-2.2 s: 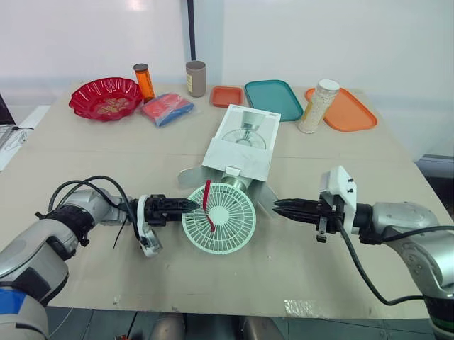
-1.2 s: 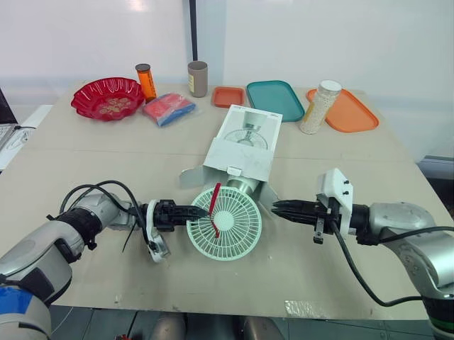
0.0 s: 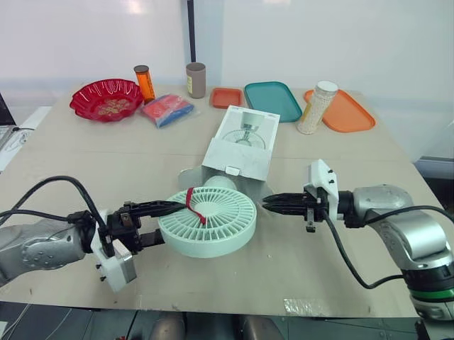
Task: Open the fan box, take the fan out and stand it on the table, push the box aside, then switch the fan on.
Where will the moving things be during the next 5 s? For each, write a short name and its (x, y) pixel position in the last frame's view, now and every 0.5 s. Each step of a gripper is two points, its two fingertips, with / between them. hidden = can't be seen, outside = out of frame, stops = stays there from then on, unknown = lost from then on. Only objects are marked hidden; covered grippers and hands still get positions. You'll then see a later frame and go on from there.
mint green desk fan: (209, 217) (199, 192) (176, 175) (154, 158) (133, 143) (115, 137) (90, 137) (80, 141) (85, 139) (87, 139) (83, 143)
left gripper: (187, 205)/(184, 233) (179, 174)/(178, 203) (154, 159)/(160, 185) (130, 144)/(141, 167) (106, 131)/(122, 152) (84, 129)/(103, 148) (60, 130)/(81, 147) (51, 134)/(72, 149) (58, 131)/(80, 145) (63, 130)/(88, 144) (55, 124)/(91, 140)
right gripper: (262, 200)/(262, 205) (265, 199)/(265, 205) (254, 189)/(254, 195) (244, 180)/(243, 185) (235, 171)/(232, 179) (226, 166)/(221, 183) (226, 167)/(220, 185) (225, 168)/(219, 186) (222, 154)/(217, 175) (223, 146)/(215, 177) (222, 149)/(214, 182)

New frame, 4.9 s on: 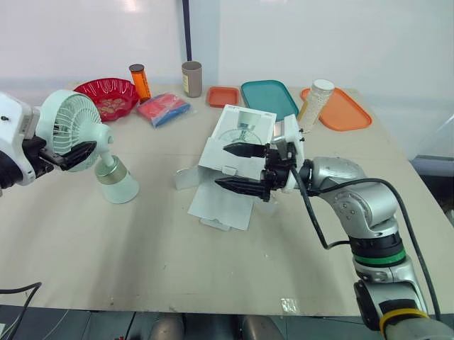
white cardboard fan box: (236, 156) (236, 156) (236, 156) (236, 156) (236, 156) (236, 156) (232, 158) (239, 166) (300, 172) (352, 172) (348, 169)
left gripper: (62, 127)/(97, 142) (24, 112)/(66, 130) (42, 53)/(84, 83) (155, 161)/(174, 195) (169, 181)/(184, 210) (166, 181)/(183, 208) (164, 184)/(182, 211) (165, 186)/(183, 212) (176, 188)/(191, 215) (187, 184)/(200, 212) (188, 186)/(200, 214)
right gripper: (223, 148)/(214, 181) (219, 153)/(213, 186) (221, 145)/(213, 176) (250, 144)/(234, 174) (272, 160)/(246, 186) (267, 163)/(246, 184) (262, 176)/(251, 183) (270, 180)/(266, 185) (321, 189)/(318, 192) (363, 189)/(356, 195) (329, 185)/(310, 204)

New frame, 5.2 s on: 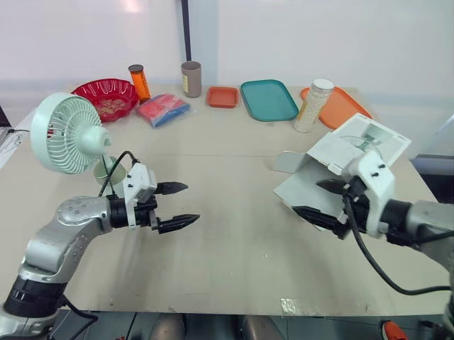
mint green desk fan: (81, 144) (81, 144) (81, 144) (81, 144) (81, 143) (81, 142) (80, 142) (80, 143) (82, 143) (106, 137) (148, 140)
left gripper: (189, 186)/(201, 215) (143, 190)/(166, 214) (98, 193)/(131, 212) (60, 193)/(101, 207) (51, 177)/(93, 190) (42, 160)/(85, 173) (33, 152)/(78, 164) (32, 145)/(78, 156) (44, 140)/(81, 149) (72, 136)/(103, 142) (120, 138)/(147, 144)
right gripper: (316, 183)/(292, 208) (280, 172)/(261, 197) (244, 160)/(230, 186) (215, 151)/(205, 179) (214, 156)/(203, 183) (213, 161)/(202, 188) (212, 164)/(200, 191) (211, 167)/(200, 194) (212, 169)/(200, 197) (197, 153)/(181, 180) (187, 150)/(167, 172)

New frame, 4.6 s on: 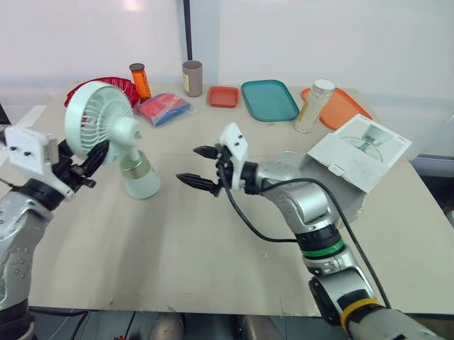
mint green desk fan: (112, 135) (157, 141) (160, 141) (162, 140) (164, 138) (177, 151) (193, 168) (205, 180) (201, 180) stops
left gripper: (79, 135)/(109, 140) (130, 139)/(156, 145) (132, 138)/(159, 145) (134, 138)/(162, 149) (134, 140)/(167, 156) (146, 159)/(170, 172) (162, 183)/(173, 190) (176, 203)/(177, 205) (186, 210)/(187, 212) (192, 214)/(194, 216) (194, 214)/(196, 216)
right gripper: (193, 149)/(176, 176) (186, 150)/(165, 171) (182, 150)/(168, 163) (180, 149)/(169, 158) (179, 149)/(170, 156) (190, 160)/(182, 168) (205, 175)/(197, 185) (216, 186)/(209, 197) stops

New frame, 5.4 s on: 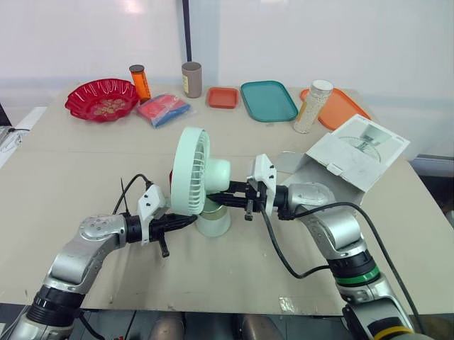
mint green desk fan: (201, 180) (199, 180) (202, 179) (210, 174) (211, 157) (211, 146) (209, 148) stops
left gripper: (196, 215)/(197, 217) (194, 214)/(195, 216) (178, 209)/(180, 211) (149, 199)/(151, 201) (150, 196)/(152, 199) (151, 195)/(152, 198) (151, 190)/(152, 192) (153, 187)/(155, 189) (154, 189)/(155, 191) (150, 181)/(157, 189) (142, 170)/(159, 189)
right gripper: (214, 186)/(206, 196) (212, 186)/(205, 196) (214, 186)/(207, 195) (220, 181)/(213, 191) (221, 165)/(214, 174) (221, 154)/(214, 164) (223, 155)/(214, 174) (225, 157)/(215, 181) (226, 159)/(216, 184) (246, 166)/(237, 194) (267, 172)/(254, 201)

